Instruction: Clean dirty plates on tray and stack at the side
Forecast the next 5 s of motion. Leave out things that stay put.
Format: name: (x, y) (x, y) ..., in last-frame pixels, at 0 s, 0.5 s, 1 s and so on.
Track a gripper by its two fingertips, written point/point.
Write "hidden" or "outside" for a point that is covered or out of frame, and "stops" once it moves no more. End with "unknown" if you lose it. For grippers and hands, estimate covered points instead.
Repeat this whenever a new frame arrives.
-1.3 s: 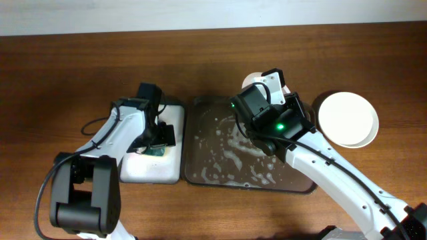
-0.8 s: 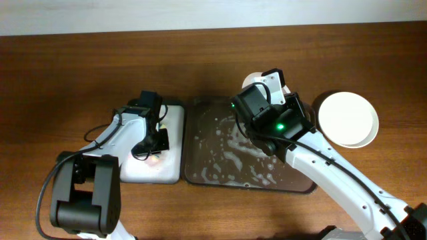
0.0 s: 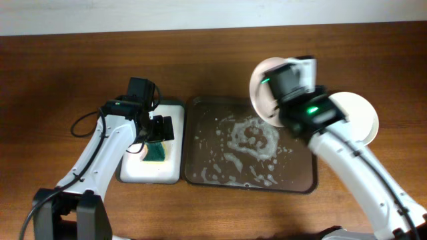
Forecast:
pale pink plate: (274, 92) (354, 105) (349, 119) stops
green and yellow sponge: (154, 144) (154, 144) (154, 144) (154, 144) (154, 144) (154, 144) (152, 144) (151, 145) (149, 145) (144, 145) (144, 145)
small tray of white foam: (151, 142) (151, 142) (151, 142) (151, 142) (151, 142) (151, 142) (150, 142) (148, 143) (146, 143) (142, 143) (142, 143)
large dark soapy tray: (250, 144) (250, 144) (250, 144) (250, 144) (250, 144) (250, 144) (248, 144) (246, 143) (244, 143) (240, 143) (240, 143)
robot's left gripper: (136, 138)/(168, 133) (136, 138)/(168, 133) (136, 133)/(168, 127) (129, 134)/(159, 125) (120, 138)/(149, 124) (120, 138)/(149, 124) (120, 138)/(149, 124) (120, 138)/(149, 124) (120, 138)/(149, 124) (120, 138)/(149, 124) (132, 118)/(162, 116)
robot's right gripper: (306, 92)/(306, 92) (383, 124)/(383, 124) (341, 107)/(362, 127) (271, 103)/(271, 103) (206, 120)/(206, 120) (189, 129)/(189, 129) (185, 133)/(185, 133) (183, 135)/(183, 135) (181, 136)/(181, 136) (182, 140)/(184, 139) (261, 114)/(273, 114)

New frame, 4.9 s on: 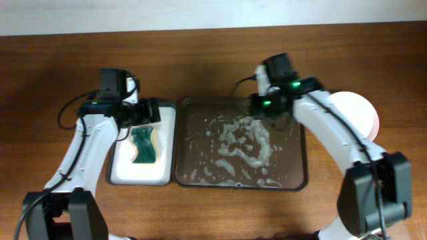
robot's left gripper: (127, 115)/(157, 110) (131, 158)/(164, 153) (120, 163)/(155, 160) (118, 165)/(153, 162) (118, 164)/(153, 162) (118, 165)/(153, 162) (118, 165)/(153, 162) (118, 165)/(153, 163) (114, 151)/(149, 151) stops
robot's right gripper: (251, 111)/(260, 111) (288, 137)/(315, 140) (300, 156)/(335, 154) (301, 159)/(337, 158) (312, 155)/(352, 153) (304, 139)/(341, 134) (294, 148)/(328, 142) stops

